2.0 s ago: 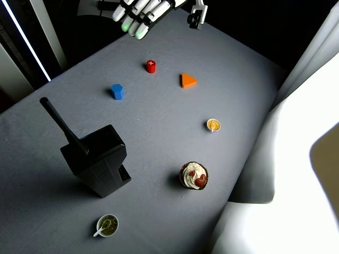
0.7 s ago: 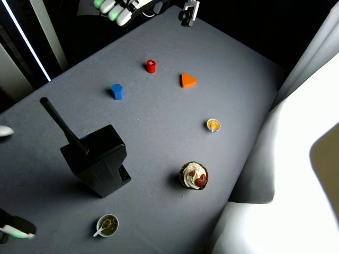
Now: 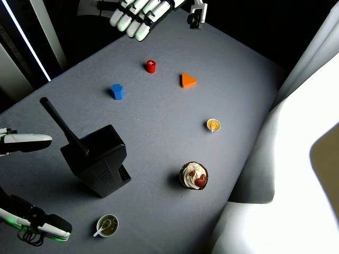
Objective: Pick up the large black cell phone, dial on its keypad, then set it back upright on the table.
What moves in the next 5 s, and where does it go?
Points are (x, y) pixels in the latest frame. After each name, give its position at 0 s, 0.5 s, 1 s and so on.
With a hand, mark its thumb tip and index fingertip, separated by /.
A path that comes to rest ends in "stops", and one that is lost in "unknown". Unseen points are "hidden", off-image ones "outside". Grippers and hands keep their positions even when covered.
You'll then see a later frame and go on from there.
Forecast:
large black cell phone: (95, 158) (95, 158) (95, 158) (96, 157) (98, 156) (99, 154) (89, 135) (75, 112) (65, 93) (65, 93) (70, 91)
left robot hand: (51, 139)/(71, 229) (62, 136)/(86, 221) (73, 133)/(102, 214) (83, 130)/(115, 201) (92, 128)/(123, 180) (101, 126)/(131, 159) (85, 110)/(127, 135) (64, 90)/(120, 109) (47, 74)/(114, 89) (48, 71)/(112, 88) (55, 68)/(115, 85)
right robot hand: (136, 13)/(112, 24) (136, 11)/(113, 22) (137, 10)/(114, 20) (137, 10)/(114, 19) (137, 10)/(114, 19) (136, 11)/(113, 19) (138, 14)/(115, 23) (141, 18)/(118, 29) (143, 25)/(121, 38) (144, 44)/(124, 61) (136, 57)/(116, 76)

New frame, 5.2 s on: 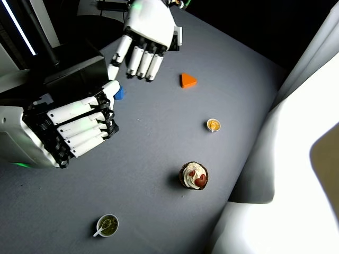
large black cell phone: (73, 89) (79, 88) (81, 88) (81, 88) (81, 90) (79, 94) (79, 94) (72, 99) (71, 121) (80, 135) (81, 142)
left robot hand: (59, 67)/(118, 84) (65, 63)/(121, 76) (67, 62)/(121, 74) (67, 61)/(121, 73) (66, 62)/(121, 75) (63, 67)/(121, 80) (63, 67)/(121, 80) (56, 73)/(117, 85) (52, 100)/(119, 116) (64, 114)/(125, 131) (67, 120)/(122, 139)
right robot hand: (131, 61)/(110, 80) (136, 70)/(120, 98) (132, 76)/(114, 96) (128, 72)/(112, 89) (131, 75)/(117, 99) (128, 82)/(115, 104) (132, 68)/(127, 87) (120, 31)/(102, 41) (124, 34)/(108, 46) (131, 36)/(130, 50) (126, 37)/(126, 53)

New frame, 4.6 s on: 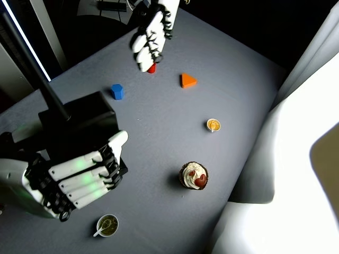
large black cell phone: (83, 137) (80, 143) (79, 149) (81, 156) (84, 158) (82, 158) (82, 158) (81, 158) (79, 158) (79, 160) (79, 164)
left robot hand: (67, 116)/(126, 133) (67, 121)/(121, 140) (67, 127)/(117, 148) (69, 133)/(117, 156) (73, 134)/(119, 158) (72, 135)/(118, 159) (71, 135)/(117, 158) (70, 135)/(118, 158) (69, 136)/(120, 164) (69, 135)/(122, 175) (73, 129)/(117, 191)
right robot hand: (132, 36)/(135, 50) (125, 37)/(124, 54) (118, 39)/(114, 57) (114, 40)/(109, 59) (113, 40)/(108, 59) (112, 41)/(106, 60) (110, 41)/(103, 59) (109, 41)/(101, 59) (107, 41)/(98, 59) stops

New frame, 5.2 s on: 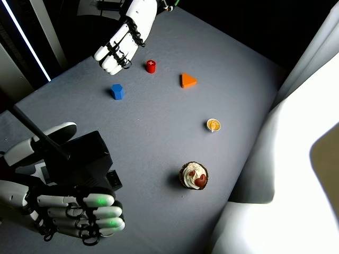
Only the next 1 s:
left robot hand: (75, 125)/(113, 199) (7, 117)/(66, 233) (0, 116)/(8, 210)

